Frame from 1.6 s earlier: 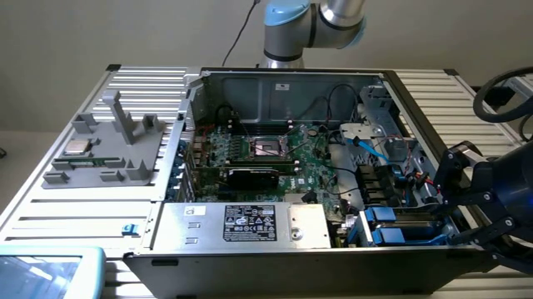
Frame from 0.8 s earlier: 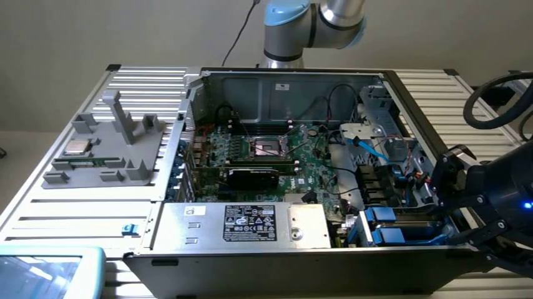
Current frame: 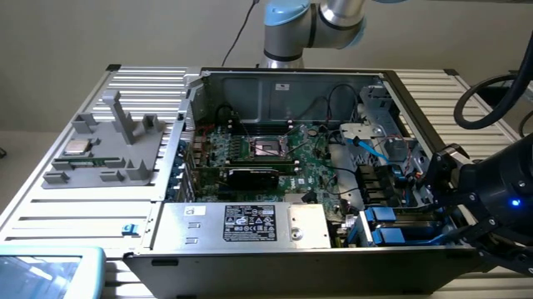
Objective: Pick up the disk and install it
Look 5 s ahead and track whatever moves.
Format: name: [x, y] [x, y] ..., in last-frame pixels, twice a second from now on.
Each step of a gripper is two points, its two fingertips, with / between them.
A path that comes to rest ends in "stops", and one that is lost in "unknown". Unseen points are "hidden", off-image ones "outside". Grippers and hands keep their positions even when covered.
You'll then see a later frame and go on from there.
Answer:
gripper: [449, 235]/[431, 210] [448, 234]/[429, 210] [446, 233]/[428, 210] [445, 233]/[428, 209] [444, 232]/[428, 210] [444, 229]/[431, 212] [444, 227]/[431, 210] [445, 226]/[432, 209] [442, 222]/[434, 212] stops

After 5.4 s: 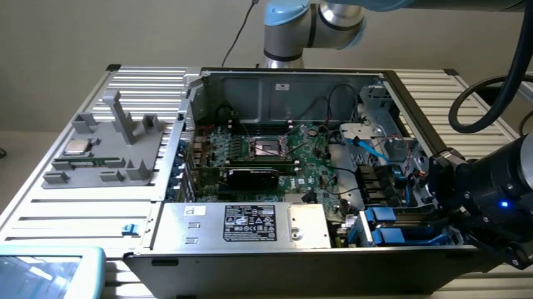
gripper: [440, 219]/[436, 215] [439, 220]/[435, 215] [435, 220]/[431, 215] [431, 219]/[428, 215] [431, 223]/[427, 218] [431, 225]/[428, 220] [432, 229]/[428, 224] stops

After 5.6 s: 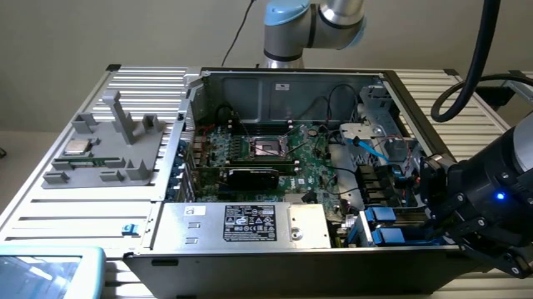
gripper: [433, 233]/[429, 228] [432, 233]/[428, 228] [430, 237]/[426, 231] [430, 242]/[426, 236] [429, 240]/[425, 234] [426, 234]/[422, 228] [422, 229]/[418, 224] [419, 226]/[415, 221] [419, 230]/[415, 225] stops

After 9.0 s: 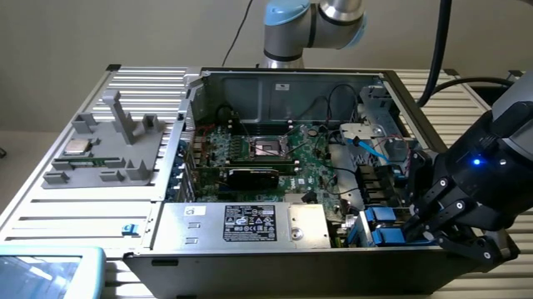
gripper: [415, 235]/[411, 230] [414, 234]/[411, 229] [412, 234]/[409, 228] [412, 233]/[409, 228] [410, 232]/[407, 227] [408, 232]/[406, 226] [405, 232]/[402, 227] [404, 232]/[401, 227] [404, 231]/[402, 226] [407, 230]/[404, 225] [410, 230]/[407, 225]

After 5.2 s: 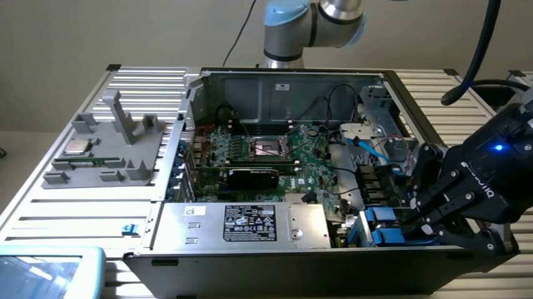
gripper: [410, 230]/[408, 225] [412, 230]/[409, 224] [411, 227]/[409, 222] [410, 221]/[407, 216] [411, 216]/[409, 211] [412, 215]/[410, 210] [415, 214]/[413, 209] stops

